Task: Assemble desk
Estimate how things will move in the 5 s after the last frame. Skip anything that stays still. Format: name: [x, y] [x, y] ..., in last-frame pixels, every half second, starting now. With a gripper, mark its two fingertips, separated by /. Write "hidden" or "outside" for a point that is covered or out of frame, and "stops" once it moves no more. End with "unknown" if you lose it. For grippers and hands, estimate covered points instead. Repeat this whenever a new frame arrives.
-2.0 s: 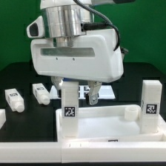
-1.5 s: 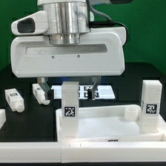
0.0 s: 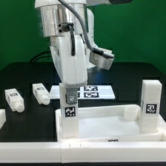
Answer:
white desk top: [108, 126] [109, 126] [109, 126] [110, 127] [111, 128] stops
white desk leg: [150, 107] [150, 107] [150, 107] [152, 108] [154, 110] [153, 110] [153, 110] [153, 110] [153, 110] [154, 110] [154, 110]
gripper: [69, 98]/[71, 102] [59, 98]/[85, 101] [48, 100]/[83, 97] [58, 99]/[72, 99] [65, 97]/[72, 100] [68, 97]/[68, 101] [67, 96]/[71, 103] [58, 97]/[79, 102] [55, 99]/[86, 101] [64, 99]/[74, 102] [69, 98]/[70, 103]

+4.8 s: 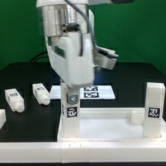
white desk top: [111, 128] [111, 128] [110, 128] [110, 128] [110, 128] [110, 128] [110, 128] [110, 128] [110, 128] [110, 128] [105, 127]
white desk leg: [71, 110] [70, 111] [68, 111] [68, 111] [68, 111] [68, 111] [68, 111] [68, 111] [68, 111] [68, 110] [63, 108]
white desk leg: [154, 110] [154, 110] [153, 110] [153, 110] [153, 110] [153, 110] [153, 110] [153, 110] [153, 110] [152, 110] [146, 111]
gripper: [68, 98]/[71, 102] [70, 98]/[69, 103] [72, 97]/[65, 104] [88, 70]/[78, 77] [92, 71]/[84, 79] [108, 79]/[104, 88] [104, 88]/[102, 97] [106, 103]/[106, 113] [105, 111]/[105, 121] [105, 113]/[105, 119] [106, 115]/[106, 116]

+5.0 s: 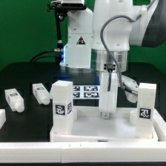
white desk top: [105, 127] [110, 105] [124, 106] [129, 105] [134, 103] [133, 101] [109, 97] [86, 94] [82, 96] [92, 104] [101, 111]
white desk leg: [63, 108] [66, 84] [105, 93] [127, 90] [149, 87] [162, 84] [141, 80] [119, 77] [117, 79] [128, 85] [138, 90]
white desk leg: [146, 111] [153, 77] [165, 73] [151, 70] [135, 67] [117, 64] [89, 59] [60, 55] [55, 55] [65, 60] [76, 64]
gripper: [106, 115]/[106, 116] [107, 95]/[107, 95] [106, 94]/[107, 95] [104, 94]/[106, 95] [102, 96]/[104, 96] [92, 101]/[94, 100] [87, 102]/[88, 102] [77, 104]/[76, 103] [85, 113]/[84, 111] [86, 118]/[86, 117] [101, 126]/[100, 125]

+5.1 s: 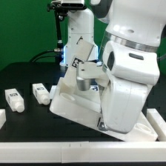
white desk top: [103, 113] [112, 119] [111, 125] [110, 128] stops
white desk leg: [140, 91] [146, 91] [140, 95] [138, 96] stops
white desk leg: [78, 65] [80, 79] [73, 91] [70, 97] [69, 97] stops
gripper: [103, 128]/[103, 126] [110, 136]/[109, 135] [109, 140]/[109, 138] [108, 147]/[106, 132] [93, 122]/[99, 107] [72, 103]/[91, 93] [38, 65]/[67, 63] [32, 63]/[59, 60] [15, 59]/[41, 55] [5, 75]/[30, 70] outside/[25, 82]

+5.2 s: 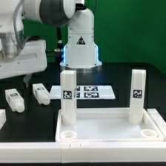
white desk leg: [15, 100] [15, 100] [15, 100] [16, 100] [17, 100] [16, 99] [15, 97] [14, 95] [14, 93] [13, 91] [13, 92]
gripper: outside/[21, 87] outside/[17, 95] outside/[17, 95] outside/[22, 93] [6, 103]/[30, 98] [8, 104]/[26, 101] [17, 98]/[25, 95] [21, 94]/[25, 90] [27, 91]/[26, 87] [21, 88]/[15, 84] [21, 88]/[13, 85]

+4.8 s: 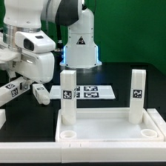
white desk leg: [12, 91] [15, 92] [16, 94] [17, 97] [17, 99] stops
gripper: [21, 88]/[13, 84] [23, 89]/[14, 85] [25, 91]/[16, 87] [26, 96]/[18, 92] [30, 98]/[13, 89] [27, 94]/[14, 84] [20, 93]/[18, 82] [14, 95]/[28, 86] [6, 94]/[30, 90] [4, 96]/[30, 96] [3, 94]/[27, 97]

